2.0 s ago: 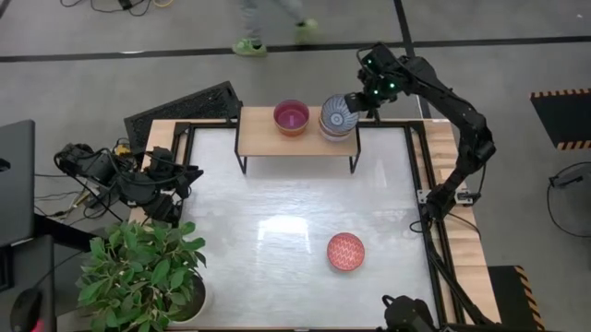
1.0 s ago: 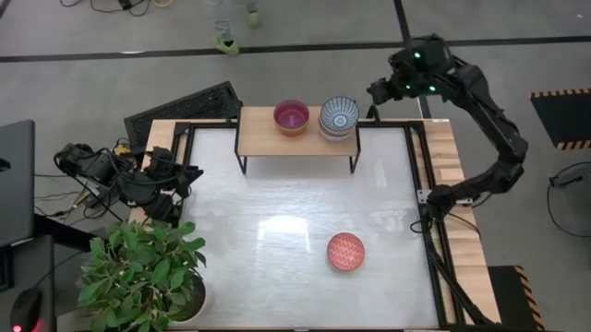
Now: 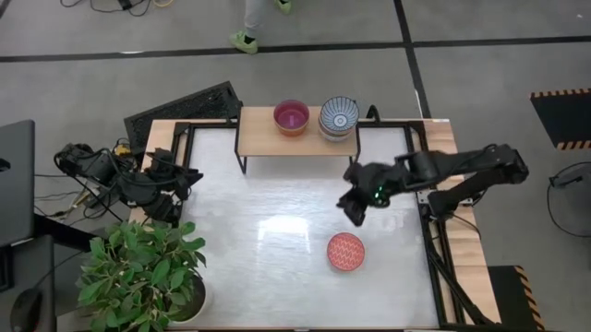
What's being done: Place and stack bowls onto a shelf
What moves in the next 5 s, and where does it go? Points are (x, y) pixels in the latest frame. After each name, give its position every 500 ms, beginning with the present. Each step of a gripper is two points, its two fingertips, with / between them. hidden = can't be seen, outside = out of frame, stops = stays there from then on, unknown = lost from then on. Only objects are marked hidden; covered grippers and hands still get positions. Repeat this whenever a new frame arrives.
red patterned bowl: (345, 252) (345, 252) (345, 252) (345, 252) (345, 252) (345, 254) (342, 251) (333, 207) (334, 157) (339, 105) (341, 104)
robot's right gripper: (337, 206)/(340, 200) (341, 231)/(344, 227) (346, 230)/(351, 225) (350, 242)/(357, 233) (350, 244)/(357, 234) (354, 245)/(356, 242) (353, 244)/(353, 243) (343, 209)/(344, 208) (348, 118)/(349, 117) (348, 102)/(349, 101) (350, 102)/(351, 101)

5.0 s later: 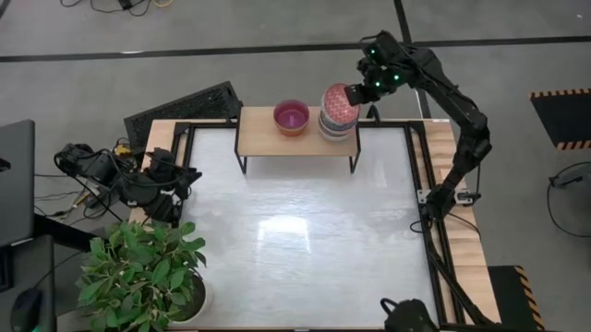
robot's left gripper: (198, 171)/(203, 173) (198, 170)/(202, 173) (198, 170)/(202, 173) (198, 170)/(202, 173) (198, 170)/(202, 173) (198, 170)/(202, 172) (204, 169)/(207, 172) (196, 153)/(200, 156) (171, 133)/(172, 138) (179, 145)/(181, 150) (183, 148)/(184, 153)
robot's right gripper: (350, 102)/(351, 101) (350, 102)/(351, 102) (353, 103)/(354, 103) (353, 103)/(356, 102) (352, 102)/(356, 101) (349, 84)/(354, 83) (354, 67)/(358, 63) (373, 91)/(375, 85) (391, 123)/(390, 115) (391, 148)/(388, 140) (424, 156)/(422, 149)

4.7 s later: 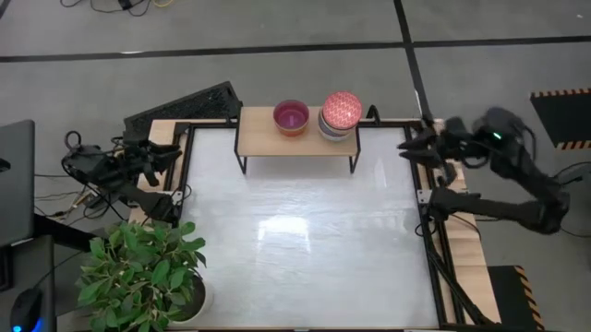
robot's left gripper: (182, 147)/(184, 152) (192, 155)/(193, 160) (211, 176)/(211, 181) (212, 182)/(212, 188) (209, 175)/(211, 180) (223, 190)/(224, 195) (228, 204)/(227, 209) (231, 205)/(230, 210) (234, 199)/(233, 204) (233, 193)/(233, 198) (234, 200)/(233, 204)
robot's right gripper: (397, 154)/(394, 147) (431, 163)/(429, 156) (405, 181)/(400, 175) (386, 193)/(383, 187) (382, 196)/(380, 189) (377, 200)/(375, 193) (381, 203)/(379, 196) (381, 205)/(379, 198) (377, 204)/(375, 197) (373, 200)/(371, 194) (371, 202)/(370, 196)

